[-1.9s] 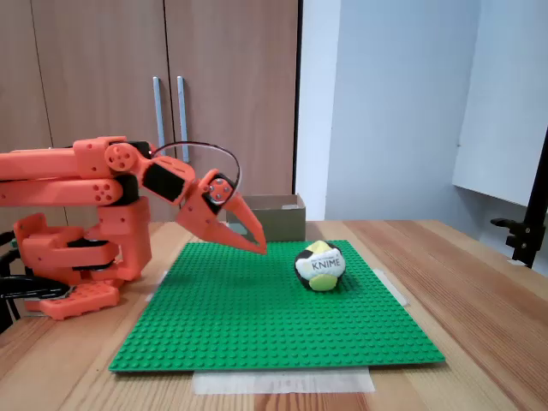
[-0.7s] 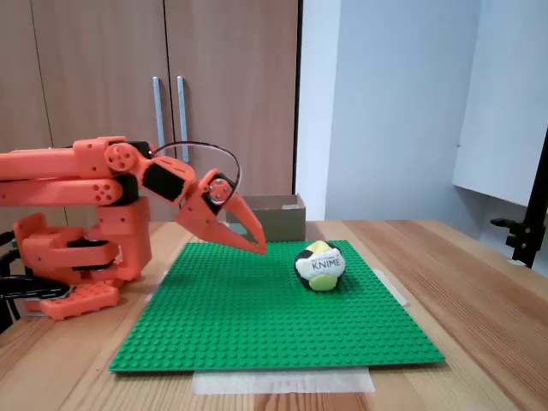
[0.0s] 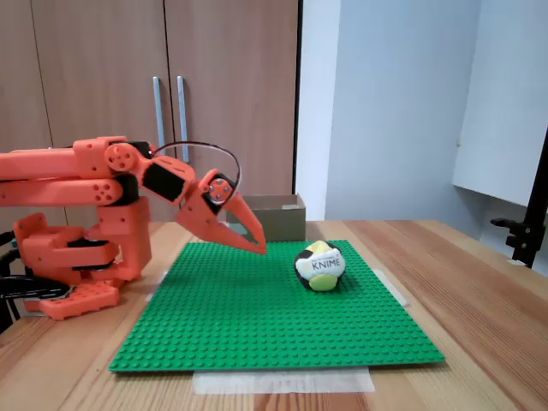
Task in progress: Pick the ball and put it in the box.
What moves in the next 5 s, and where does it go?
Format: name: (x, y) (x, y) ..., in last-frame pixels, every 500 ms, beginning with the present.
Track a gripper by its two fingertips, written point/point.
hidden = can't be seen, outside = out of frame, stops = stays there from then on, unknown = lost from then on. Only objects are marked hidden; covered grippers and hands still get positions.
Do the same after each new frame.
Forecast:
gripper: (258, 274)/(258, 274) (258, 274)/(258, 274) (258, 274)/(258, 274) (258, 274)/(258, 274) (258, 274)/(258, 274) (258, 273)/(258, 273) (262, 260)/(262, 260) (270, 244)/(270, 244) (282, 230)/(282, 230) (296, 226)/(296, 226) (307, 229)/(307, 229)

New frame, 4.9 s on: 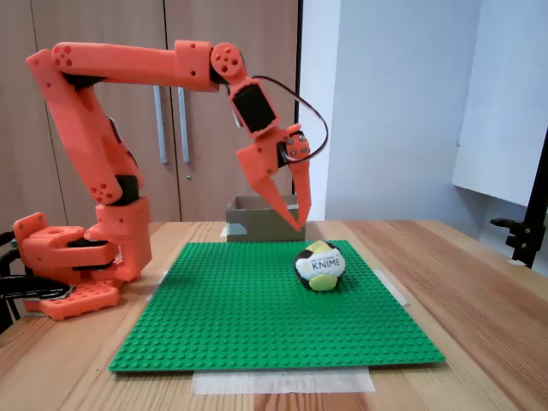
soft KNIME ball: (320, 266) (320, 266) (320, 266) (320, 266) (320, 266) (320, 266) (320, 266) (320, 267) (321, 255) (321, 235) (306, 193)
gripper: (305, 228)/(305, 228) (312, 232)/(312, 232) (322, 233)/(325, 232) (310, 235)/(349, 227) (292, 255)/(338, 250) (296, 265)/(342, 259) (300, 270)/(338, 263) (306, 271)/(336, 264) (311, 269)/(317, 267) (322, 238)/(326, 237) (305, 194)/(308, 191)

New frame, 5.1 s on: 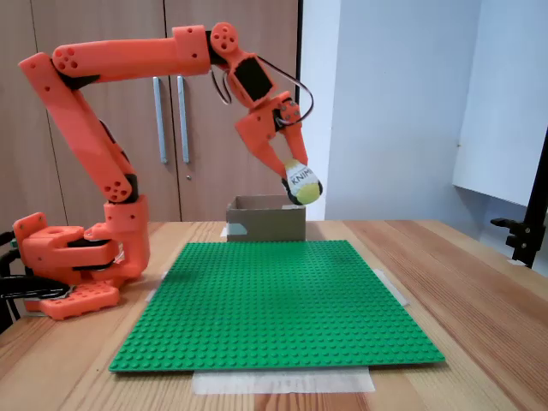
soft KNIME ball: (302, 183) (277, 155) (271, 160) (266, 171) (263, 192) (263, 194) (268, 214) (269, 219) stops
gripper: (302, 185)/(305, 183) (276, 154)/(278, 152) (259, 158)/(261, 156) (265, 167)/(267, 165) (262, 190)/(264, 189) (261, 195)/(263, 193) (263, 194)/(272, 187) (261, 178)/(266, 172) (265, 170)/(265, 170) (292, 171)/(292, 171) (293, 184)/(293, 184)

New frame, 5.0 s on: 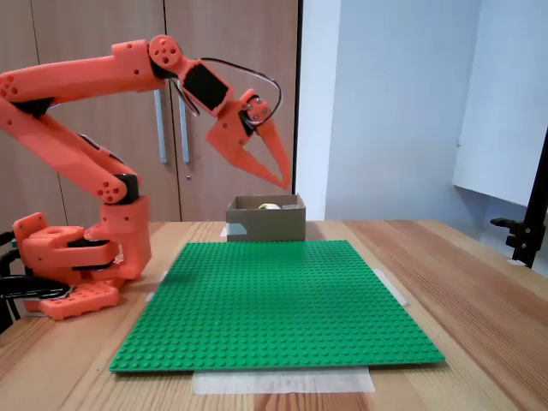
gripper: (293, 184)/(293, 184) (281, 214)/(281, 214) (273, 227)/(273, 227) (262, 250)/(262, 250) (255, 264)/(255, 264) (251, 275)/(251, 275) stops

